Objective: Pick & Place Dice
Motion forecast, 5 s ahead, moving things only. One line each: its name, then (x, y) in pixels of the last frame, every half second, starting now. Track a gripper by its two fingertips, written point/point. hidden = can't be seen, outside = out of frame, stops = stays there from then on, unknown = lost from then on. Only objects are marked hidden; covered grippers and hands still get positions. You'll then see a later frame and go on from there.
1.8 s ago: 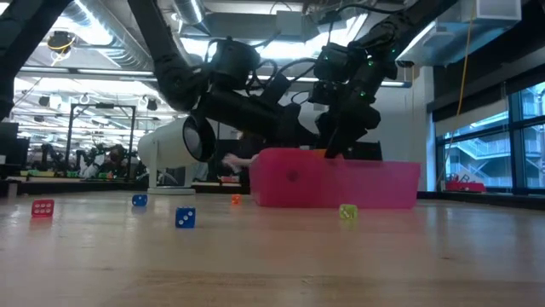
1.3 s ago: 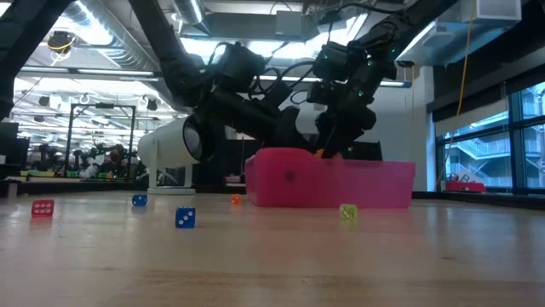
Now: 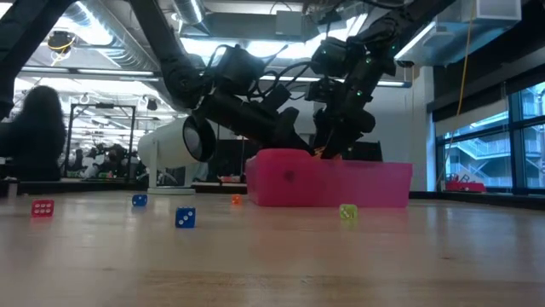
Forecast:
translucent pink box: (330, 182) (325, 182) (322, 182) (316, 182) stops
large pink die: (284, 177) (281, 177) (278, 177) (273, 177) stops
large orange die: (316, 175) (311, 175) (307, 175) (301, 177) stops
robot's left gripper: (313, 157)/(313, 157) (321, 142)/(321, 142) (314, 155)/(314, 155) (309, 160)/(309, 160) (310, 138)/(310, 138) (276, 102)/(276, 102) (213, 29)/(213, 29) outside (231, 13)/outside (254, 51)/(224, 35) (222, 13)/outside
robot's right gripper: (321, 160)/(310, 155) (316, 156)/(306, 153) (311, 153)/(301, 150) (322, 146)/(312, 140) (345, 144)/(336, 147) (342, 124)/(331, 142) (322, 83)/(301, 112) (310, 61)/(284, 92) (309, 50)/(286, 90) (314, 51)/(288, 90) (315, 51)/(288, 90)

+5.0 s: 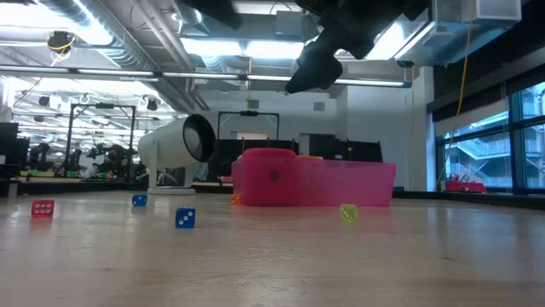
robot's left gripper: (230, 12)/outside (67, 23)/outside outside outside outside outside outside outside outside outside outside
robot's right gripper: (315, 51)/(288, 90) (315, 51)/(288, 90) (319, 56)/(284, 86) (323, 61)/(282, 82) (322, 59)/(283, 83) (322, 59)/(282, 83) (322, 60)/(282, 83) (322, 60)/(282, 83) (321, 59)/(283, 83) (304, 39)/(284, 86) (292, 26)/(274, 74)

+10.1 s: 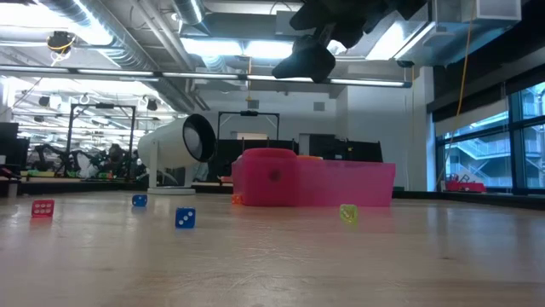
large orange die with black pips: hidden hidden hidden hidden hidden hidden hidden hidden (41, 136) (117, 126) (193, 116)
robot's left gripper: outside outside outside outside outside outside outside outside (44, 97)/outside (158, 73)/(171, 80) (204, 81)/(223, 100)

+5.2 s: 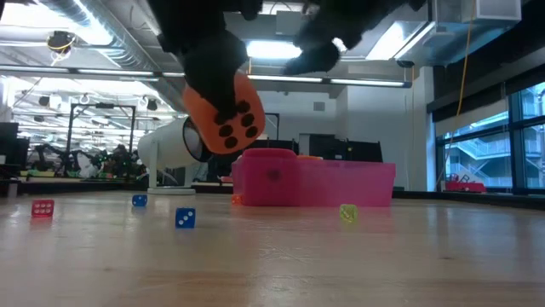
translucent pink box: (313, 182) (322, 182) (330, 182) (327, 182) (317, 182) (296, 182) (283, 181) stops
large pink die: (271, 177) (280, 177) (290, 177) (284, 177) (271, 177) (245, 177) (233, 176) stops
large orange die: (299, 179) (307, 179) (314, 180) hidden hidden hidden hidden hidden hidden hidden hidden
large orange die with black pips: (223, 112) (255, 100) (287, 88) (307, 118) (318, 151) (298, 161) (287, 166) (284, 169) stops
small orange die: (236, 199) (236, 199) (236, 199) (235, 199) (233, 199) (222, 199) stops
robot's left gripper: (212, 88)/(229, 111) (239, 100)/(250, 127) (273, 74)/(283, 93) (332, 111)/(347, 114) (311, 140)/(320, 146) (293, 149)/(297, 155) (283, 157)/(284, 164) stops
robot's right gripper: (293, 44)/(282, 73) (357, 60)/(371, 66) (376, 94)/(393, 75) (402, 73)/(425, 57) (401, 76)/(423, 61) (391, 74)/(415, 65) (385, 81)/(409, 69) (378, 104)/(399, 93) (382, 104)/(384, 103) (409, 84)/(409, 84) (373, 95)/(373, 95)

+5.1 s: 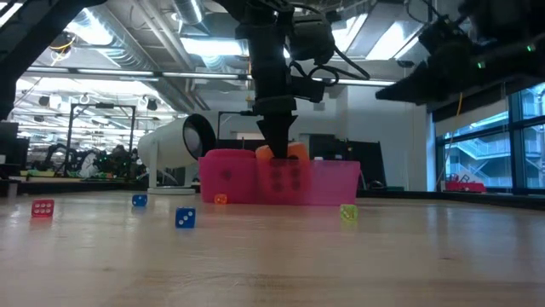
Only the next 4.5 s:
translucent pink box: (279, 181) (279, 181) (279, 181) (279, 181) (277, 181) (272, 180) (269, 181) (259, 181) stops
large pink die: (230, 176) (230, 176) (230, 176) (230, 176) (228, 176) (223, 174) (220, 174) (212, 175) stops
large orange die with black pips: (283, 169) (283, 169) (283, 169) (282, 169) (280, 169) (276, 169) (279, 165) (267, 167) (272, 163) (276, 161)
robot's left gripper: (281, 159)/(283, 166) (281, 159)/(283, 166) (281, 159)/(283, 166) (282, 158)/(283, 165) (282, 160)/(284, 165) (280, 152)/(282, 159) (285, 151)/(289, 155) (274, 154)/(275, 158) (277, 153)/(279, 157) (277, 152)/(281, 155)
robot's right gripper: (374, 96)/(374, 96) (381, 92)/(381, 92) (355, 102)/(355, 102) (303, 126)/(303, 126) (286, 147)/(286, 147) (287, 150)/(287, 150) (280, 123)/(280, 123) (267, 141)/(267, 141) (269, 129)/(269, 129) (273, 115)/(273, 115)

